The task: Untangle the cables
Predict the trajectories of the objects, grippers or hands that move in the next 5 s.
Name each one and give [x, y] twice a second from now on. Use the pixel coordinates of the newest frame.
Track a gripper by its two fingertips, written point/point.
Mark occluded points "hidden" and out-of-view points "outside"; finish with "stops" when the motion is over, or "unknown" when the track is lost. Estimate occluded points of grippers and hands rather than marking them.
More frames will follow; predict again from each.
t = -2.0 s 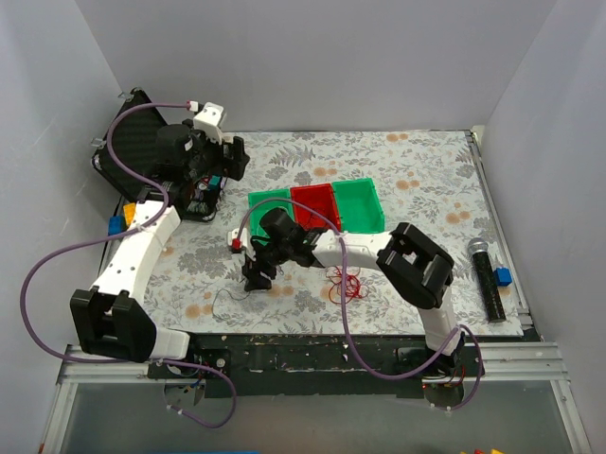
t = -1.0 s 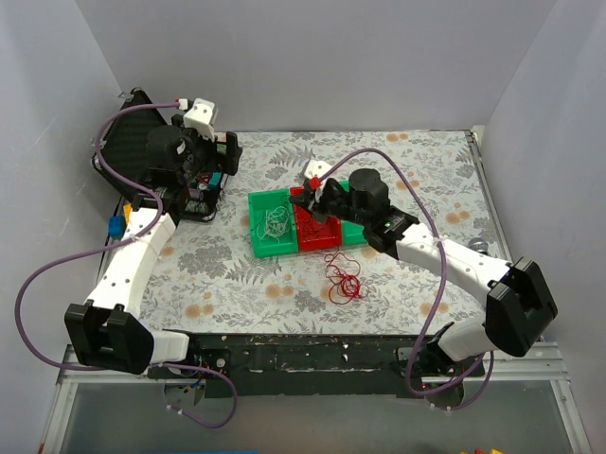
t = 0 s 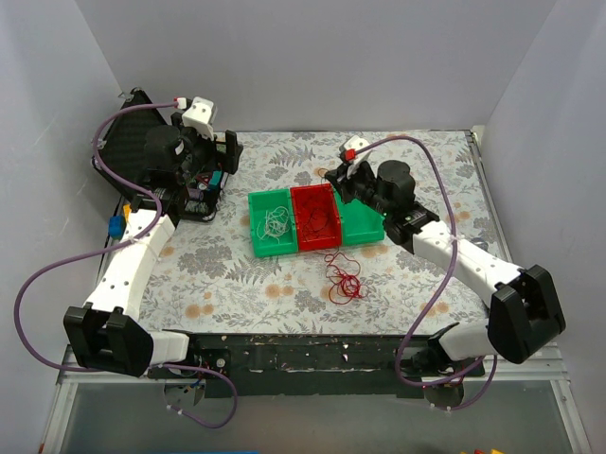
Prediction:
long red cable: [345, 282] [345, 282] [345, 282] [345, 282] [345, 282] [345, 282] [344, 282] [343, 281] [341, 281] [331, 279] [318, 282]
short red cable: [345, 284] [345, 284] [345, 284] [345, 284] [345, 284] [345, 284] [344, 284] [342, 283] [340, 282] [330, 280] [317, 284]
robot's left gripper: [208, 134]/[242, 146] [209, 134]/[243, 146] [208, 135]/[242, 149] [207, 137]/[240, 151] [206, 138]/[240, 153] [206, 139]/[240, 154] [206, 139]/[240, 154] [204, 140]/[238, 155] [215, 159]/[245, 178] [244, 179]/[267, 206] [285, 206]/[295, 241]
robot's right gripper: [326, 173]/[326, 173] [333, 174]/[333, 174] [308, 189]/[308, 189] [291, 194]/[291, 194] [314, 197]/[314, 197] [311, 203]/[311, 203] [306, 204]/[315, 199] [310, 186]/[330, 179] [335, 274]/[350, 264] [331, 288]/[331, 288] [324, 271]/[324, 271]

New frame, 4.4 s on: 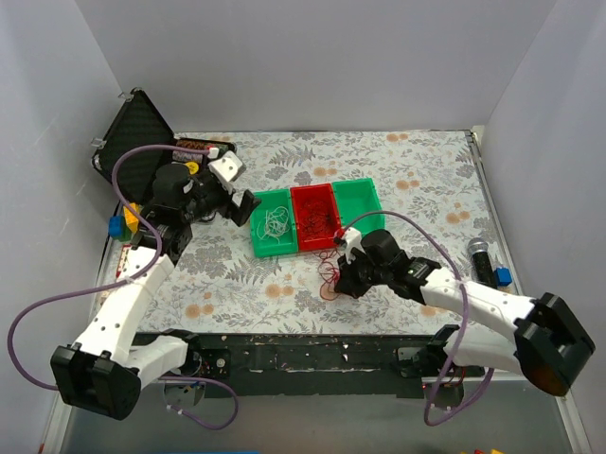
long red cable: [333, 279] [320, 281] [307, 284] [302, 281] [302, 270] [297, 252] [294, 238] [289, 237] [280, 241] [288, 231] [297, 221]
short red cable: [332, 280] [319, 283] [306, 287] [302, 286] [301, 276] [296, 257] [293, 243] [287, 243] [279, 261] [291, 264] [305, 268]
robot's left gripper: [237, 174]/[262, 200] [279, 204]/[292, 238] [308, 220]/[307, 257] [307, 245]/[305, 266] [303, 253]/[303, 258] [297, 226]/[299, 232] [290, 207]/[299, 219] [282, 198]/[297, 215] [296, 235]/[302, 251] [289, 243]/[295, 259] [290, 256]/[296, 270]
robot's right gripper: [334, 288]/[334, 288] [325, 273]/[325, 273] [309, 270]/[309, 270] [304, 265]/[304, 265] [299, 257]/[299, 257] [293, 233]/[293, 233] [292, 219]/[292, 219] [289, 212]/[289, 212] [273, 219]/[273, 219] [280, 208]/[280, 208] [296, 162]/[296, 162]

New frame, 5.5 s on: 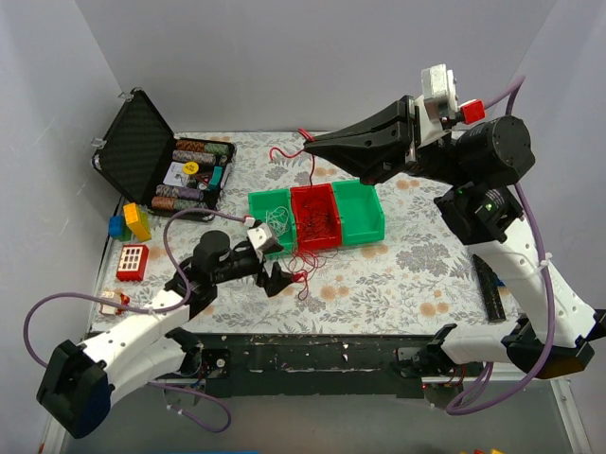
long red cable: [303, 214] [295, 214] [282, 206] [283, 194] [294, 170] [341, 142] [385, 119] [384, 118] [381, 118] [372, 112] [377, 118]
short red cable: [302, 270] [301, 270] [282, 264] [275, 270] [280, 272] [285, 275] [284, 272] stops
robot's left gripper: [284, 249]/[299, 278] [279, 220]/[296, 255] [299, 218]/[308, 230] [295, 226]/[301, 234] [289, 252]/[294, 261] [282, 271]/[285, 280] [279, 273]/[283, 283] [274, 279]/[275, 281] [276, 277]/[277, 279] stops
robot's right gripper: [306, 142]/[306, 142] [295, 146]/[295, 146] [285, 148]/[285, 148] [292, 131]/[292, 131] [314, 92]/[314, 92] [398, 36]/[398, 36] outside [483, 0]/[483, 0] [414, 23]/[414, 23] [361, 38]/[361, 38] [384, 8]/[384, 8]

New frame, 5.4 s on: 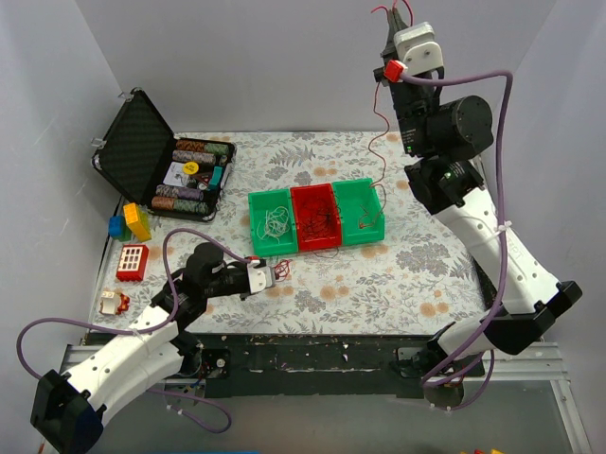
long red cable: [382, 122] [380, 118] [382, 117] [385, 115] [367, 138] [357, 168] [355, 192] [356, 199] [357, 203] [360, 201] [364, 197]
short red cable: [281, 270] [281, 269] [281, 268] [280, 268] [280, 268] [280, 265] [281, 259] stops
robot's left gripper: [279, 276]/[279, 278] [279, 276]/[279, 278] [279, 276]/[279, 278] [278, 275]/[278, 277] [278, 275]/[278, 277] [279, 273]/[279, 275] [280, 264]/[280, 266] stops
robot's right gripper: [393, 9]/[393, 9] [378, 23]/[378, 23] outside outside [371, 48]/[371, 48] [378, 118]/[378, 118] [374, 173]/[374, 173] [388, 187]/[388, 187] [403, 181]/[403, 181] [397, 167]/[397, 167] [416, 161]/[416, 161]

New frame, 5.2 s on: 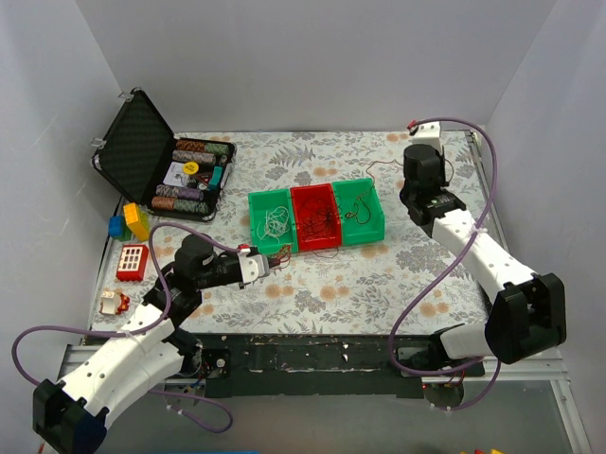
long red cable: [365, 196] [355, 210] stops
robot's right gripper: [437, 165]/[437, 165] [395, 195]/[395, 195] [373, 179]/[373, 179] [343, 192]/[343, 192] [358, 203]/[358, 203] [360, 208]/[360, 208] [346, 209]/[354, 207] [377, 161]/[400, 164] [383, 197]/[396, 211] [381, 200]/[387, 209] [380, 199]/[384, 206]

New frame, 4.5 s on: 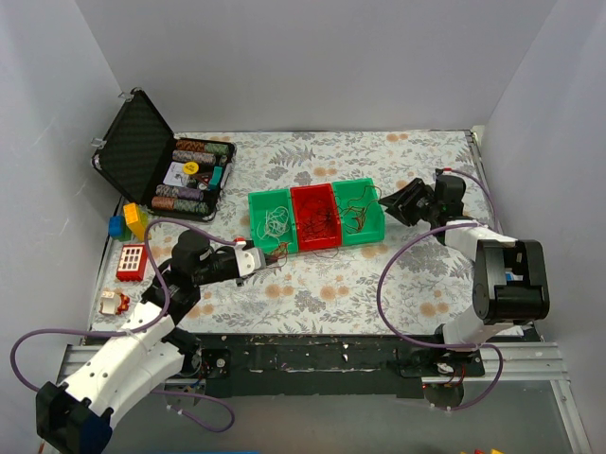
short red cable: [278, 252] [278, 252] [278, 252] [278, 252] [278, 251] [286, 260] [289, 261] [285, 267] [333, 220] [354, 191] [347, 171]
robot's left gripper: [277, 259]/[278, 260] [277, 258]/[278, 260] [277, 258]/[277, 260] [276, 258]/[276, 260] [276, 258]/[276, 260] [283, 264]/[283, 266] [286, 264]/[286, 266] [284, 256]/[285, 264] [254, 199]/[279, 230] [245, 195]/[274, 221] [247, 199]/[275, 225]
robot's right gripper: [381, 200]/[387, 209] [380, 199]/[384, 205] [378, 196]/[379, 198] [375, 182]/[375, 182] [337, 196]/[344, 195] [313, 251]/[320, 226] [293, 265]/[293, 237] [286, 255]/[286, 255] [340, 194]/[340, 194] [366, 189]/[366, 189] [354, 154]/[354, 154]

